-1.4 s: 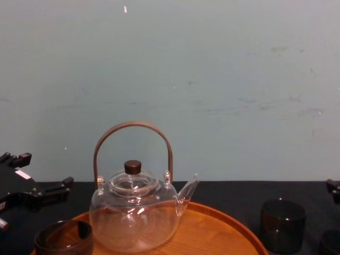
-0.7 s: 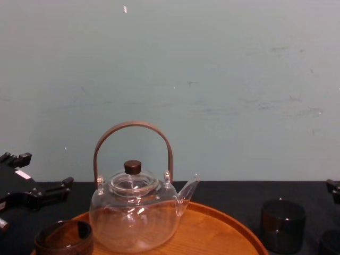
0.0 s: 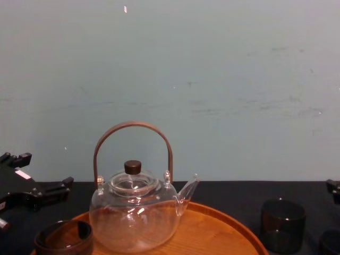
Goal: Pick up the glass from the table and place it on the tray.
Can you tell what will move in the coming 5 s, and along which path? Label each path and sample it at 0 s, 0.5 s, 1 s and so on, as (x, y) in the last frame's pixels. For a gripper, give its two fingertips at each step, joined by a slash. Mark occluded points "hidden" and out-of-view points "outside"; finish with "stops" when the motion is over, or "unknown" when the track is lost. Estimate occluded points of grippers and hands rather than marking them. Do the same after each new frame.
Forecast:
right gripper: (328, 185)/(339, 165) (326, 186)/(339, 166) (324, 187)/(339, 167) (317, 194)/(339, 173) (308, 208)/(339, 186) (305, 224)/(339, 201) (307, 237)/(339, 214) (316, 243)/(339, 219) (323, 248)/(339, 225) (327, 253)/(339, 232) (329, 254)/(339, 237)

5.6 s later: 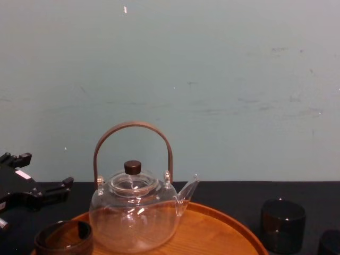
smoky brown glass: (334, 248) (334, 248) (334, 248) (331, 246) (331, 246) (330, 243) (322, 236) (301, 228) (252, 230) (214, 238) (201, 243)
right gripper: (327, 254)/(339, 240) (325, 254)/(339, 241) (323, 254)/(339, 242) (321, 254)/(339, 242) (320, 254)/(339, 243) (319, 252)/(339, 236) (305, 247)/(331, 227) (273, 245)/(309, 223) (226, 250)/(257, 224) (189, 254)/(219, 236) (177, 254)/(207, 244)

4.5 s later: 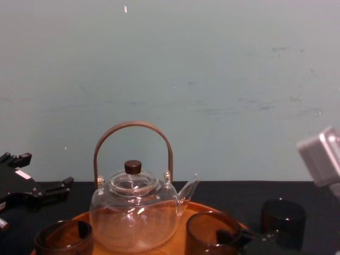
smoky brown glass: (214, 238) (201, 243) (188, 248) (182, 251) stops
right gripper: (189, 254)/(219, 236) (177, 254)/(207, 244) (165, 254)/(195, 252) (159, 254)/(189, 254) (155, 254)/(191, 254) (159, 254)/(196, 254) (168, 254)/(203, 247) (202, 254)/(237, 236) (243, 254)/(278, 225) (277, 254)/(313, 224) (278, 254)/(313, 247)

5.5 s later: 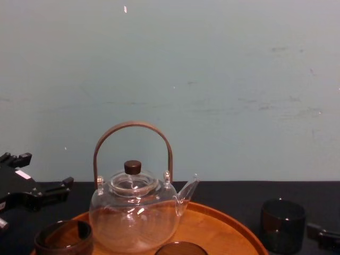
smoky brown glass: (283, 226) (283, 226) (283, 226) (283, 226) (283, 226) (283, 226) (283, 225) (282, 217) (262, 210) (235, 208) (217, 213)
right gripper: (309, 230)/(339, 207) (292, 225)/(324, 207) (276, 223)/(308, 205) (267, 221)/(298, 204) (265, 221)/(295, 205) (266, 220)/(294, 205) (266, 220)/(295, 205) (265, 213)/(294, 196) (246, 208)/(274, 186) (220, 207)/(246, 183) (202, 211)/(227, 188)

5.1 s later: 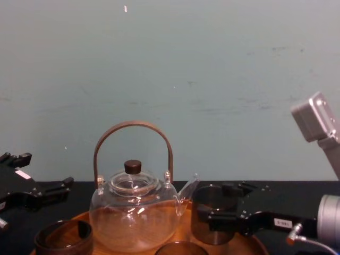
smoky brown glass: (214, 215) (211, 227) (211, 231) stops
right gripper: (199, 212)/(224, 190) (196, 225)/(221, 200) (196, 228)/(222, 202) (199, 223)/(225, 196) (216, 207)/(243, 180) (254, 195)/(283, 171) (299, 198)/(330, 178) (318, 198)/(339, 178) stops

